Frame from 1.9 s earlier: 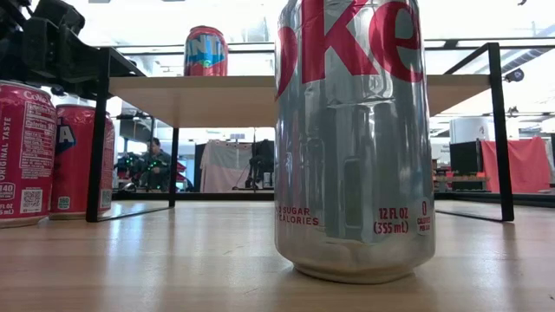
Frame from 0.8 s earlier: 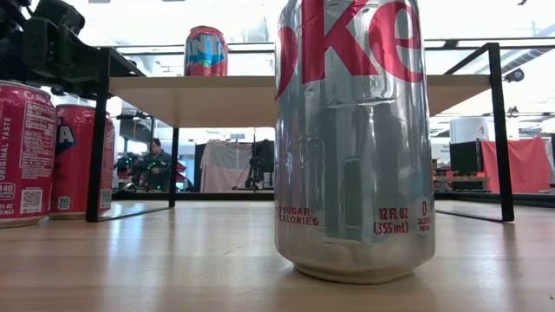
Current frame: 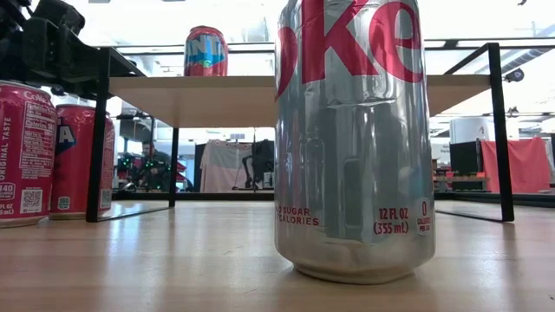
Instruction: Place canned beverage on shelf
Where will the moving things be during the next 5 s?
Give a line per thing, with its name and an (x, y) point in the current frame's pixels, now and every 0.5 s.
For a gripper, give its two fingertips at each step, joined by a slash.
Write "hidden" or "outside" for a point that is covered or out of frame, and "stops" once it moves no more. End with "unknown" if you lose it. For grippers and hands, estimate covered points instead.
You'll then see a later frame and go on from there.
silver Diet Coke can: hidden hidden hidden hidden hidden (516, 6) (442, 12) hidden hidden hidden hidden
robot's right gripper: outside outside outside outside outside outside outside outside outside/(363, 3) outside/(353, 14) outside/(339, 15)

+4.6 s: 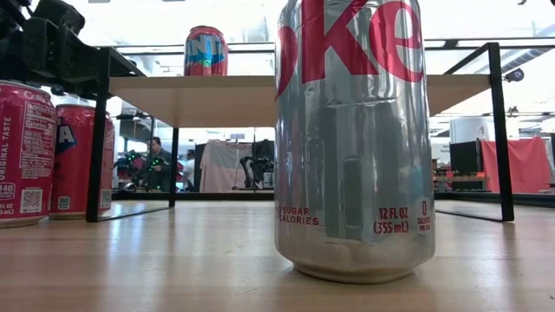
robot's right gripper: outside/(351, 16) outside/(338, 18) outside/(334, 21) (322, 4)/(343, 33) outside/(361, 26) (316, 10)/(367, 34) (306, 9)/(360, 34) (307, 16)/(355, 38) (317, 24)/(344, 36) (312, 23)/(348, 38) (297, 16)/(348, 40)

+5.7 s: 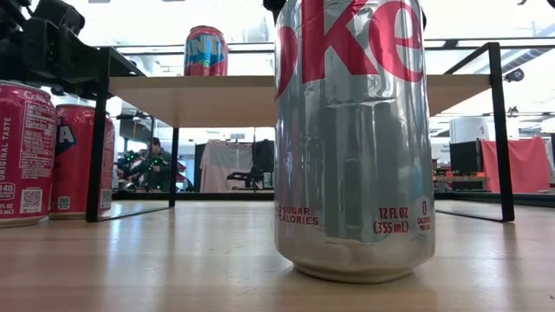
robot's right gripper: (285, 40)/(336, 60) (287, 49)/(336, 66) (292, 53)/(332, 67) (292, 55)/(332, 68) (294, 68)/(332, 78) (296, 71)/(335, 81) (323, 73)/(361, 81) (320, 67)/(358, 76) (315, 68)/(353, 77) (314, 72)/(351, 81) (312, 72)/(349, 82)

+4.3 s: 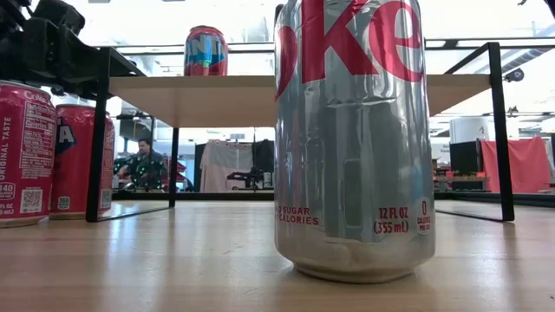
robot's right gripper: (314, 72)/(351, 80) (313, 72)/(350, 81) (311, 73)/(347, 82) (306, 72)/(349, 83) (310, 80)/(356, 91) (328, 39)/(385, 61) outside outside outside outside outside

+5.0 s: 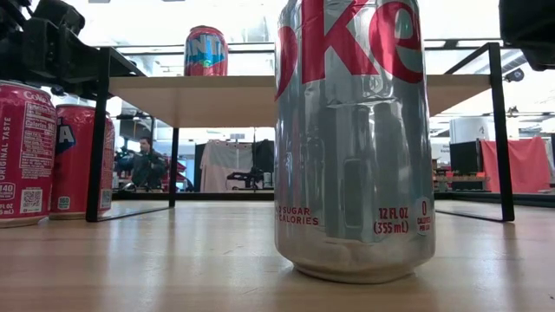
teal and silver can: hidden hidden hidden (546, 88) (522, 56) (499, 82) (489, 105) (496, 120) (498, 127) (509, 126) (539, 125)
robot's right gripper: outside outside outside (485, 48)/(536, 78) outside/(459, 15) outside/(431, 22) outside/(431, 34) (412, 12)/(437, 51) (414, 20)/(439, 58) (411, 21)/(445, 70) (473, 17)/(526, 82)

